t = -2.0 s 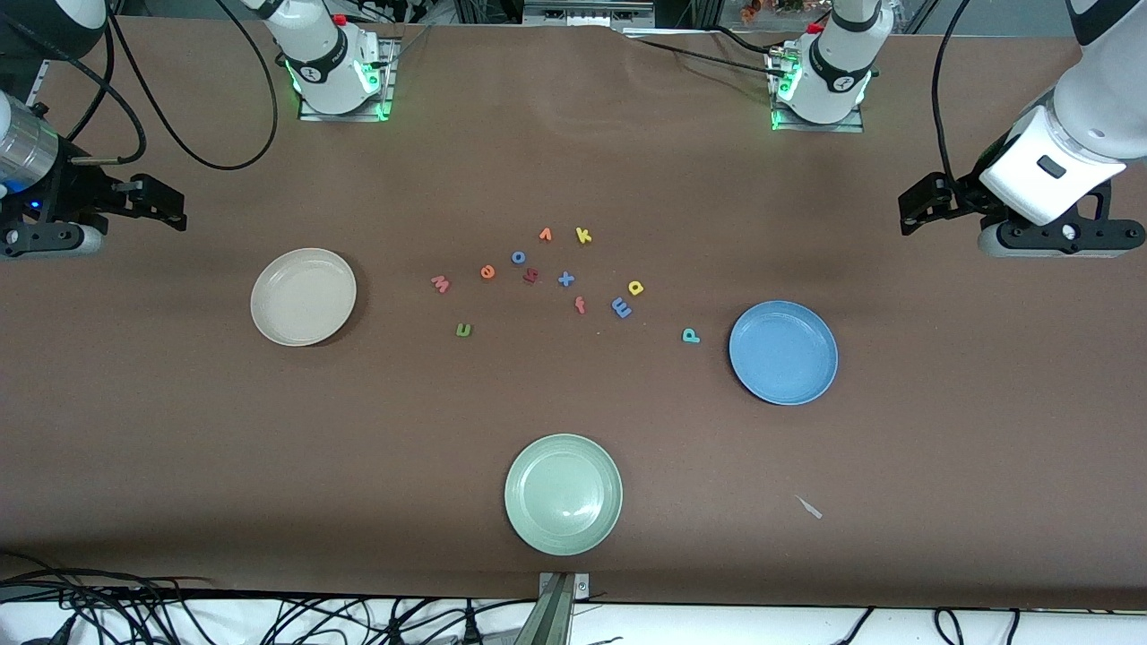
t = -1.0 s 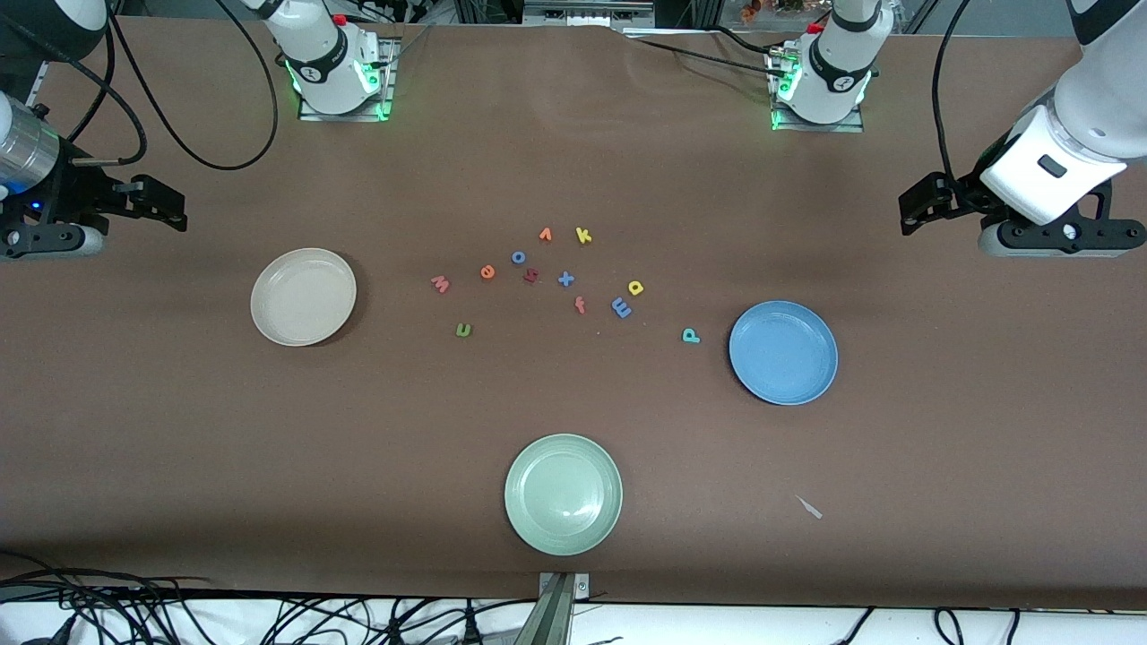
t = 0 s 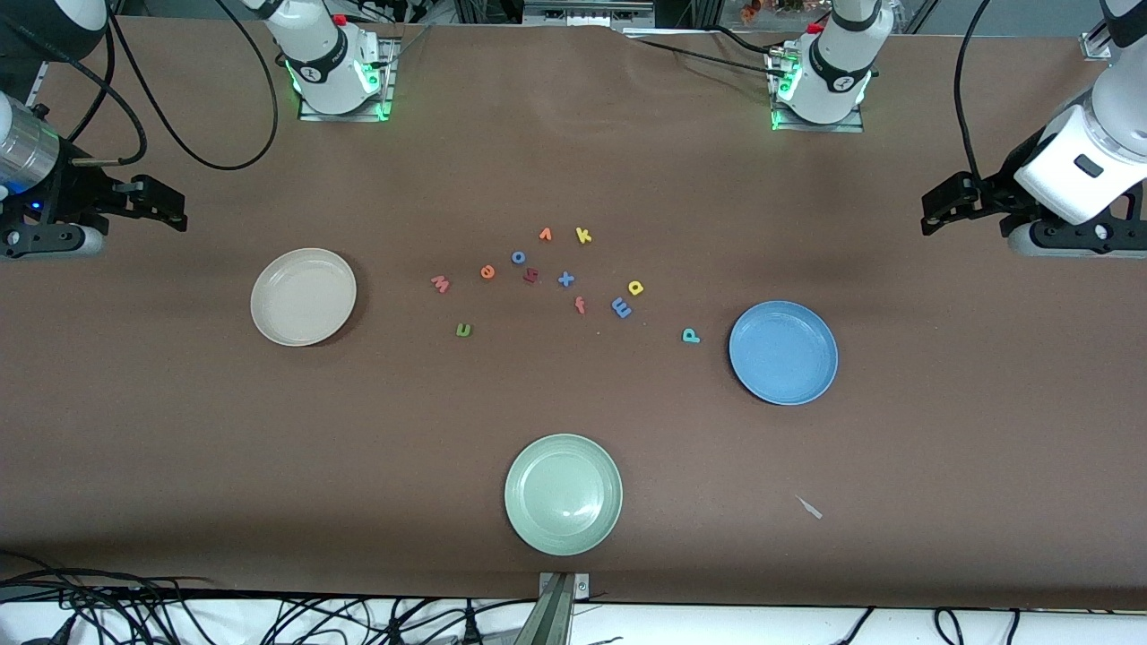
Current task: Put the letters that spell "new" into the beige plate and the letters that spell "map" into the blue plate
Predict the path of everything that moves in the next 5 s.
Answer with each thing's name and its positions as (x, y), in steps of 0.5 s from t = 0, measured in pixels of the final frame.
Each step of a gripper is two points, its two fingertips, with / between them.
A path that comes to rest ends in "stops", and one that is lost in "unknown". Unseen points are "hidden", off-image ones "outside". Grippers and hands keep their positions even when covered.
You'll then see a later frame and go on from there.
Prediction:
robot's left gripper: (923, 230)/(995, 232) (920, 228)/(992, 230) (913, 227)/(985, 230) (913, 227)/(985, 230) (913, 227)/(985, 230) (913, 227)/(985, 230) (913, 227)/(985, 230) (913, 227)/(985, 230) (913, 227)/(985, 230) (865, 227)/(934, 235) (742, 301)/(800, 301)
robot's right gripper: (111, 228)/(182, 225) (111, 228)/(182, 225) (111, 228)/(182, 225) (111, 228)/(182, 225) (111, 228)/(182, 225) (111, 228)/(182, 225) (111, 228)/(182, 225) (111, 228)/(182, 224) (111, 228)/(182, 224) (111, 228)/(182, 225) (173, 244)/(239, 234)

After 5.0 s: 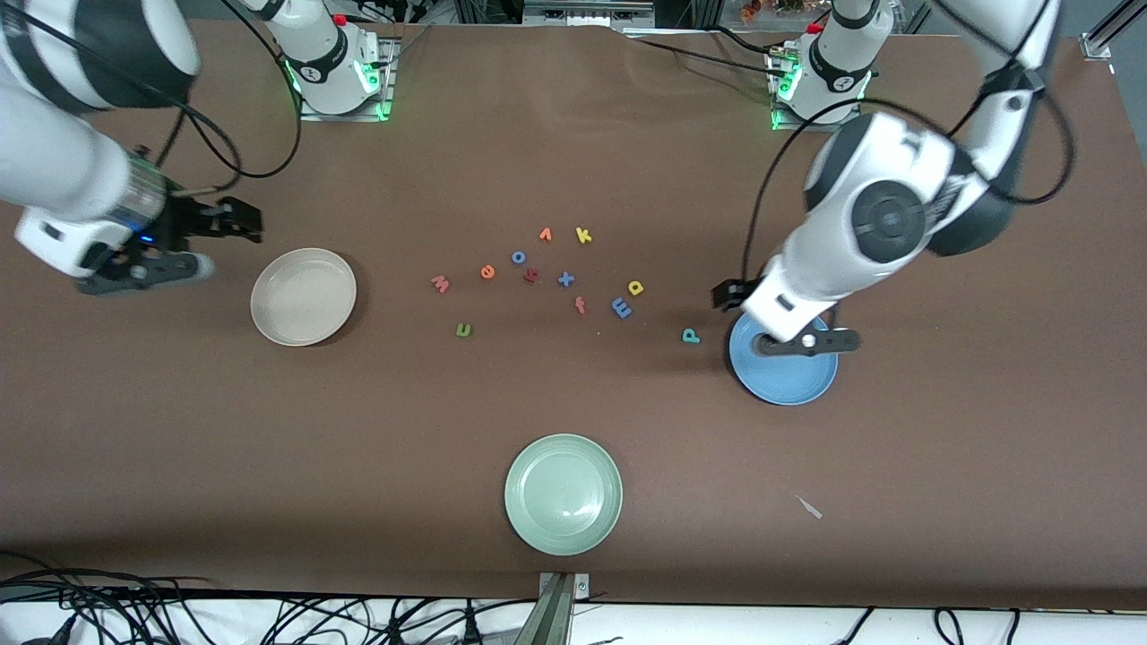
red letter w: (439, 283) (439, 283) (439, 283) hidden hidden hidden hidden hidden hidden hidden (314, 305)
robot's left gripper: (728, 305)/(785, 303) (651, 314)/(695, 287) (609, 317)/(647, 288) (600, 323)/(631, 297) (602, 313)/(626, 294) (609, 310)/(627, 296) (619, 309)/(630, 302) (677, 319)/(690, 314) (760, 335)/(774, 333) (767, 333)/(787, 331) (733, 340)/(784, 337)
robot's right gripper: (187, 247)/(253, 236) (316, 283)/(371, 263) (378, 300)/(424, 278) (400, 301)/(440, 275) (420, 302)/(454, 274) (424, 298)/(451, 275) (429, 295)/(444, 282) (433, 294)/(442, 285) (369, 299)/(381, 290) (304, 300)/(316, 292) (299, 307)/(338, 288)

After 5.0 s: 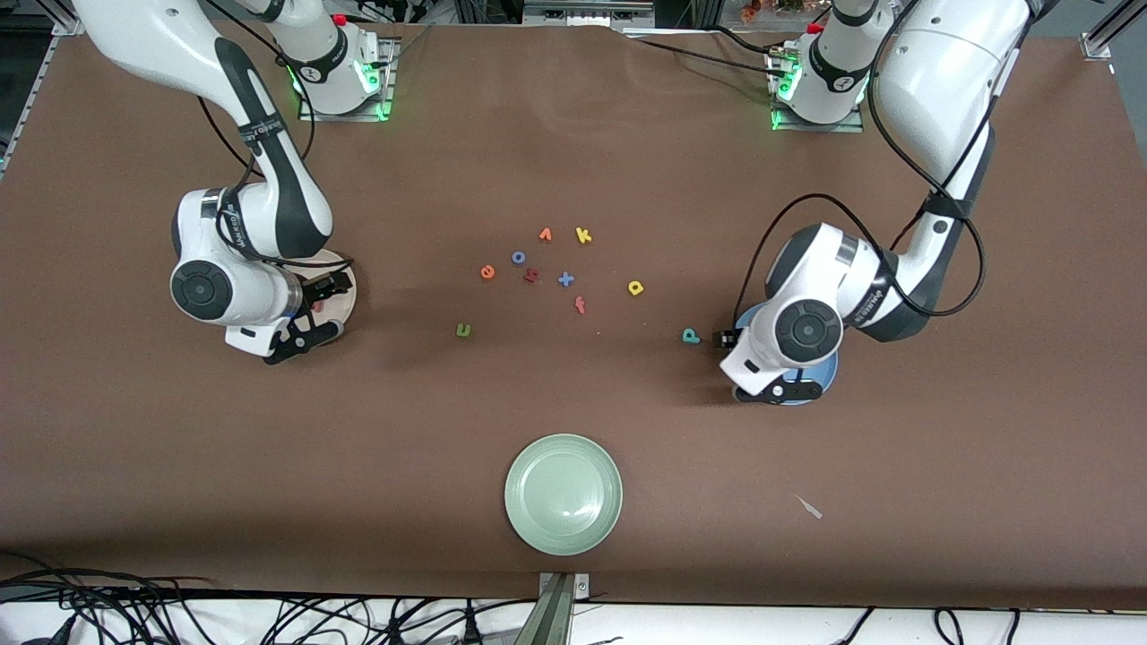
green letter n: (462, 330) (462, 330) (462, 330) (462, 330) (462, 330) (462, 330) (462, 330) (455, 330) (411, 319) (351, 293) (323, 283)
teal letter p: (690, 335) hidden hidden hidden hidden hidden hidden hidden (805, 346) stops
robot's left gripper: (728, 339)/(779, 337) (672, 334)/(720, 324) (663, 339)/(703, 330) (672, 338)/(697, 332) (681, 337)/(694, 334) (734, 338)/(748, 337) (795, 342)/(810, 343) (755, 337)/(799, 343) (681, 316)/(729, 309) (624, 299)/(666, 279) (621, 294)/(655, 276)
robot's right gripper: (299, 309)/(341, 290) (348, 312)/(396, 305) (411, 314)/(457, 320) (436, 319)/(479, 327) (440, 318)/(479, 326) (454, 323)/(470, 326) (455, 323)/(469, 326) (456, 326)/(468, 328) (407, 312)/(420, 312) (332, 280)/(345, 279) (300, 274)/(326, 271)

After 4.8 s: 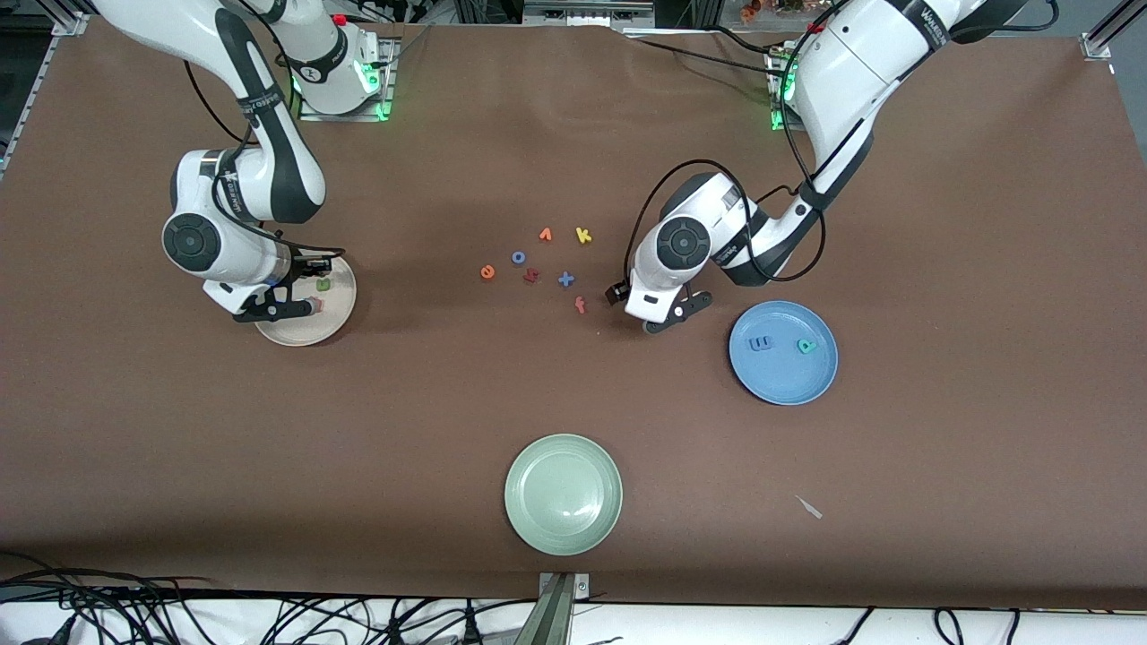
robot's left gripper: (620, 295)/(658, 275) (622, 291)/(645, 280) (628, 292)/(640, 286) (638, 298)/(649, 292) (643, 297)/(654, 291) (660, 306)/(673, 299) (739, 326)/(753, 322) (776, 328)/(790, 325) (783, 330)/(799, 328) (771, 345)/(818, 337) (801, 327)/(863, 317)
robot's right gripper: (304, 274)/(320, 272) (326, 275)/(372, 274) (422, 259)/(467, 267) (462, 256)/(504, 267) (462, 258)/(503, 268) (465, 262)/(504, 271) (471, 266)/(499, 272) (476, 268)/(497, 272) stops

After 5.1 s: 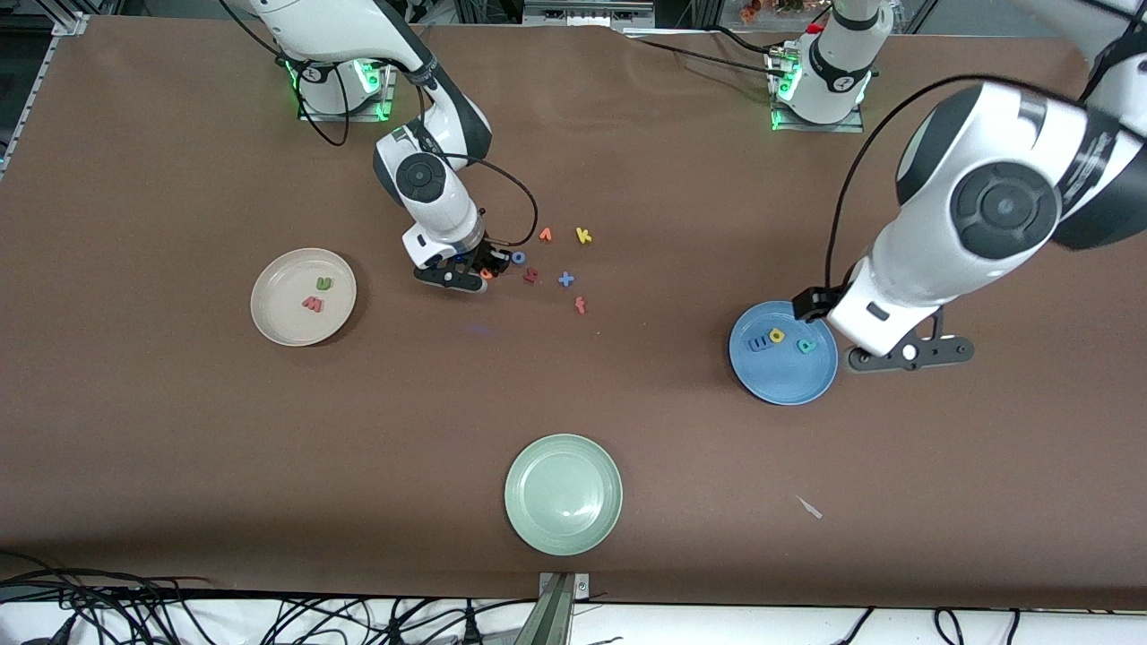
orange letter e: (487, 272) (486, 274) (480, 276) (417, 280) (383, 283) (364, 285) (345, 288) stops
robot's left gripper: (808, 317)/(873, 309) (906, 274)/(977, 280) (893, 230)/(965, 238) (908, 229)/(976, 234) (901, 227)/(970, 233) stops
robot's right gripper: (479, 271)/(494, 274) (480, 272)/(494, 275) (476, 275)/(490, 277) (415, 275)/(430, 275) (328, 280)/(342, 278) (298, 272)/(325, 269) (266, 264)/(320, 255) (248, 242)/(306, 230) (208, 237)/(272, 223) (139, 210)/(211, 198) (127, 214)/(201, 204)

